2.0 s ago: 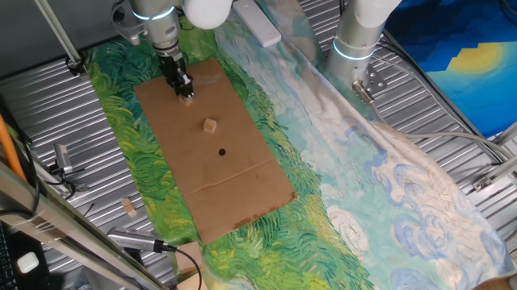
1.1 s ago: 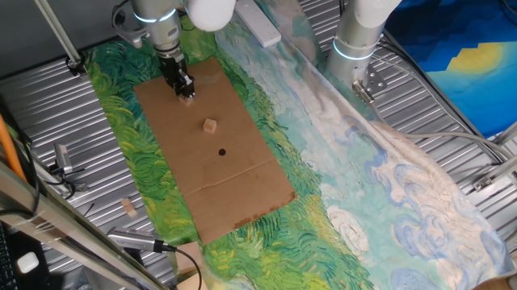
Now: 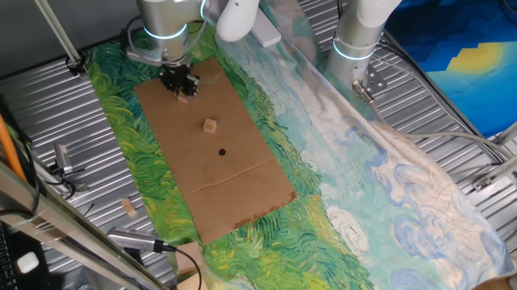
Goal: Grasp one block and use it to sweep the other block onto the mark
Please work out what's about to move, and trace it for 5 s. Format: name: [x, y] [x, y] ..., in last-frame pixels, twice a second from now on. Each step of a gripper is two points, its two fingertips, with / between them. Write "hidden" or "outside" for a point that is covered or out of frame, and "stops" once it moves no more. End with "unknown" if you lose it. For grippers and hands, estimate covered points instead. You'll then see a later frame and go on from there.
small wooden block: [183, 97] [183, 97] [183, 99] [183, 99] [183, 99] [183, 99] [183, 99] [183, 99] [183, 99] [187, 98] [195, 101]
gripper: [188, 98]/[180, 97] [188, 98]/[180, 98] [188, 99]/[180, 101] [188, 99]/[180, 101] [188, 100]/[180, 101] [188, 99]/[179, 101] [188, 99]/[180, 101] [188, 99]/[180, 102] [188, 99]/[180, 102] [194, 98]/[186, 101] [200, 102]/[192, 105]

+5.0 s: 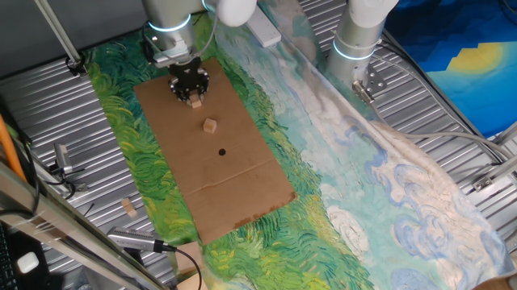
small wooden block: [195, 101] [200, 108] [202, 113] [204, 122] [205, 129] stops
small wooden block: [210, 126] [210, 126] [210, 126] [212, 131] [213, 138] [214, 142] stops
gripper: [200, 102]/[192, 105] [205, 110]/[197, 113] [208, 115]/[200, 118] [210, 125]/[201, 127] [211, 131]/[202, 134] stops

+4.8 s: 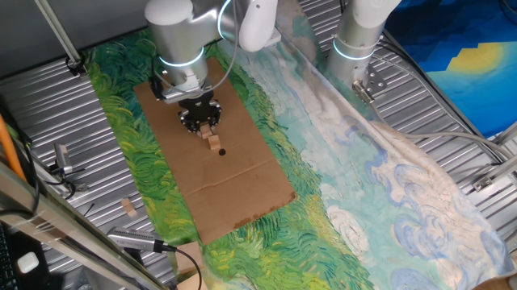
small wooden block: [206, 130] [207, 132] [209, 139] [212, 140] [208, 141] [203, 141] [199, 140] [197, 132] [196, 127] stops
small wooden block: [214, 143] [214, 143] [216, 146] [217, 149] stops
gripper: [211, 132]/[202, 135] [212, 133]/[204, 136] [214, 138]/[206, 141] [217, 140]/[209, 143] [218, 144]/[210, 147] [208, 142]/[200, 145] [203, 141]/[195, 144] [200, 132]/[192, 136] [201, 125]/[193, 128] [200, 127]/[192, 130] [206, 121]/[186, 129]

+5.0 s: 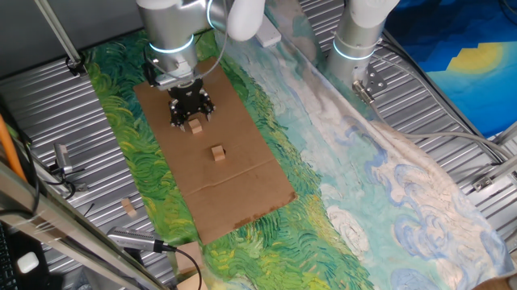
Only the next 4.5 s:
gripper: [206, 121]/[186, 129] [208, 115]/[184, 123] [202, 119]/[191, 122] [197, 120]/[196, 120] [196, 120]/[196, 120] [184, 117]/[184, 117] [155, 114]/[155, 114] [142, 119]/[142, 119] [135, 124]/[135, 124] [136, 122]/[136, 122]

